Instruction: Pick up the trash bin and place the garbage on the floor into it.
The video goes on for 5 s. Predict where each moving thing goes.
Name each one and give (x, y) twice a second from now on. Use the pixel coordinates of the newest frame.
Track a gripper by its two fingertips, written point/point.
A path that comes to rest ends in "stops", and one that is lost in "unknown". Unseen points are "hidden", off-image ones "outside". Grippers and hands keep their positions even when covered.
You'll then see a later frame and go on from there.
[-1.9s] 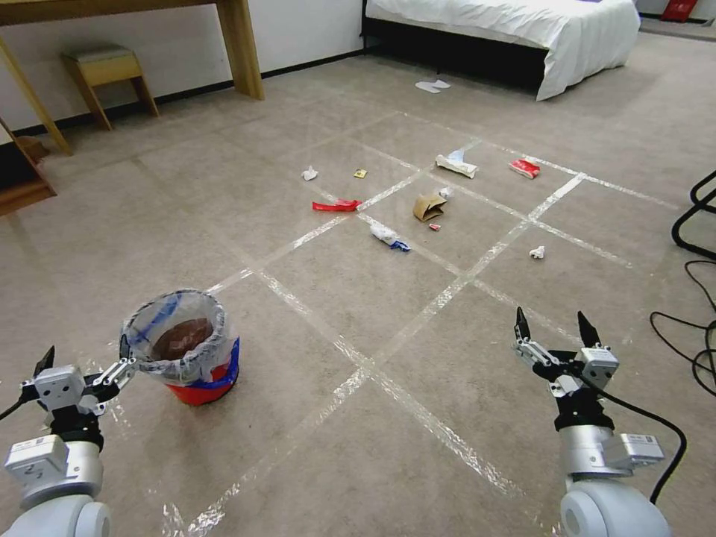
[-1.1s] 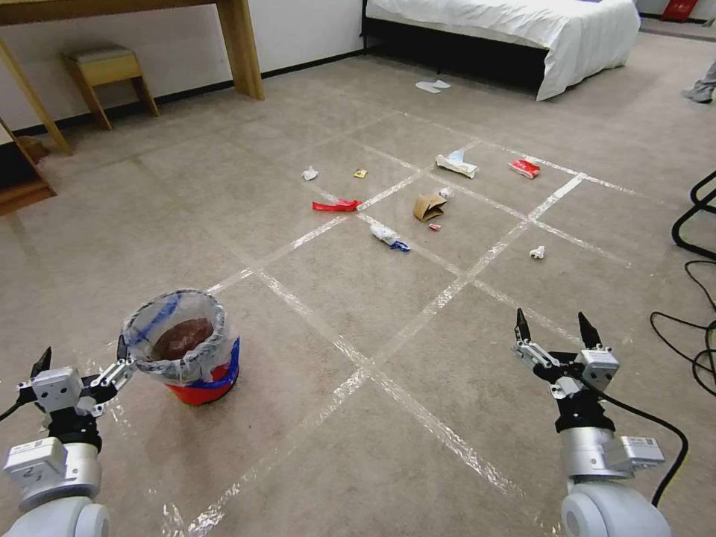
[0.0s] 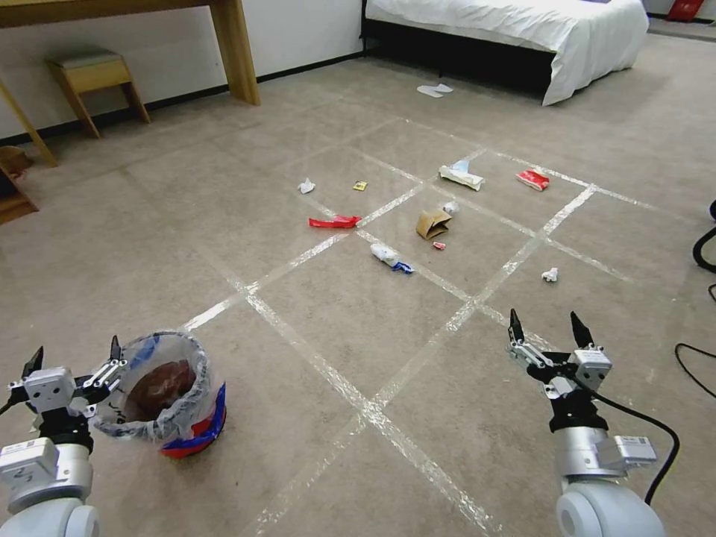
red trash bin with plastic liner: (159, 393) (150, 409) stops
robot's left gripper: (43, 354)/(118, 341) (49, 355)/(122, 342) (46, 358)/(119, 344) (32, 367)/(108, 353) (23, 418)/(96, 399) (42, 465)/(117, 444) (50, 458)/(123, 438) (48, 447)/(120, 427) (21, 440)/(89, 416) (15, 448)/(82, 423) (20, 443)/(86, 419)
robot's right gripper: (575, 316)/(514, 312) (575, 316)/(515, 311) (574, 315)/(514, 311) (583, 313)/(523, 307) (582, 312)/(524, 305) (572, 314)/(516, 308) (561, 324)/(507, 318) stops

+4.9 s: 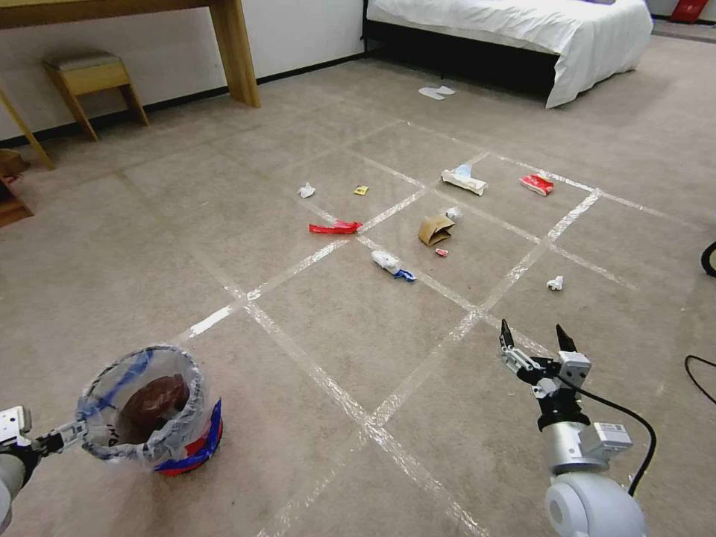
robot's left gripper: (20, 447)/(86, 422) (29, 431)/(96, 409) (29, 444)/(93, 419) (30, 444)/(93, 418) (40, 438)/(102, 415) (45, 431)/(105, 410) (52, 430)/(108, 410) (61, 432)/(115, 413) (77, 429)/(119, 415) (98, 425)/(111, 421) (102, 428)/(105, 427)

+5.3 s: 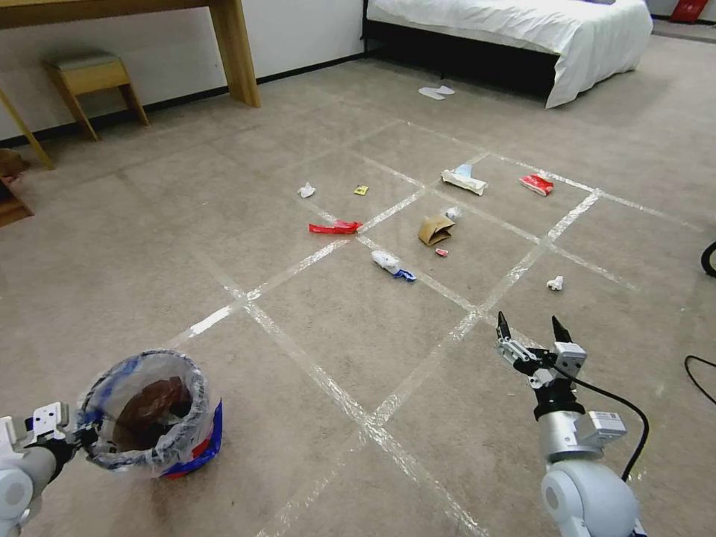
red trash bin with plastic liner: (149, 414) (135, 408) (126, 381) (127, 366) (131, 369) (134, 373) stops
white and blue plastic wrapper: (392, 265) (392, 265) (392, 265) (392, 265) (392, 265) (392, 265) (393, 267) (393, 281) (397, 295) (400, 312) (401, 330)
robot's left gripper: (100, 427)/(102, 427) (87, 412)/(88, 412) (69, 386)/(69, 385) (68, 372)/(69, 372) (77, 383)/(78, 382) (80, 386)/(81, 385) stops

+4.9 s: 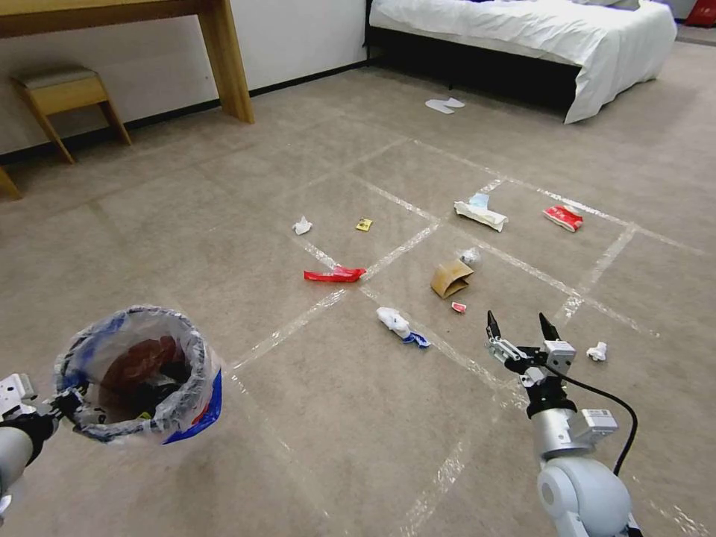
red trash bin with plastic liner: (139, 375) (139, 376) (138, 376) (136, 380) (129, 390) (121, 396) (118, 396) (121, 395) (127, 394) (146, 386) (157, 386)
white and blue plastic wrapper: (401, 327) (403, 344) (404, 362) (405, 370) (405, 370) (405, 370) (405, 370) (403, 366) (404, 359) (407, 315) (364, 267)
robot's left gripper: (86, 387)/(86, 386) (86, 388)/(86, 388) (85, 388)/(85, 388) (86, 390)/(86, 390) (78, 402)/(78, 401) (67, 411)/(68, 411) (63, 412)/(64, 411) (66, 411)/(66, 411) (72, 410)/(72, 409) (96, 395)/(97, 395) (108, 392)/(108, 392)
robot's right gripper: (542, 317)/(491, 314) (542, 315)/(491, 312) (541, 315)/(490, 312) (524, 308)/(476, 304) (446, 349)/(406, 354) (416, 367)/(382, 377) (419, 365)/(391, 376) (413, 370)/(403, 374) (412, 372)/(412, 372) (410, 328)/(410, 328) (362, 277)/(362, 277)

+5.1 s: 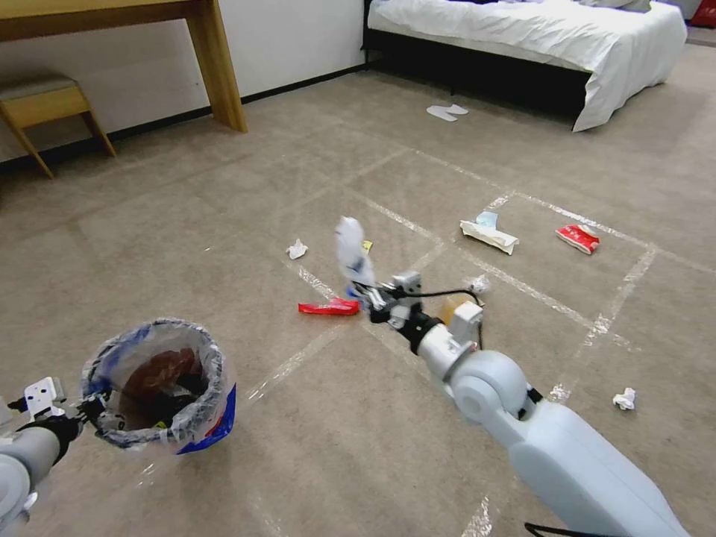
white and blue plastic wrapper: (354, 257) (239, 266) (164, 286) (149, 320) (150, 325) (152, 331) (155, 337) (154, 346) (148, 348) (142, 348) (149, 371)
robot's right gripper: (348, 271)/(348, 272) (236, 263)/(235, 263) (166, 316)/(166, 316) (161, 338)/(161, 338) (161, 349)/(161, 349) (165, 346)/(165, 346) (169, 351)/(168, 351) (170, 356)/(170, 356) (164, 360)/(163, 360) (172, 349)/(156, 362) (184, 338)/(144, 372)

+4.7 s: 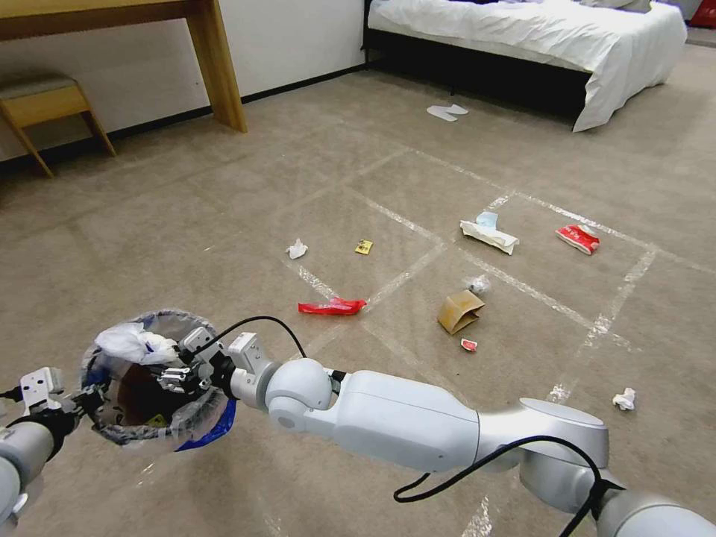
white and blue plastic wrapper: (139, 347) (156, 387) (160, 405) (159, 407) (154, 407) stops
robot's left gripper: (108, 383)/(108, 382) (109, 384)/(109, 384) (106, 386)/(107, 386) (106, 389)/(107, 389) (103, 390)/(104, 390) (96, 390)/(96, 390) stops
robot's right gripper: (175, 344)/(149, 366) (189, 335)/(144, 374) (189, 333)/(144, 373) (158, 289)/(101, 324) (201, 192)/(141, 210) (502, 167)/(451, 170) (575, 275)/(514, 274) (553, 302)/(495, 302) (550, 300)/(493, 300) (547, 301)/(491, 300) (542, 320)/(490, 314)

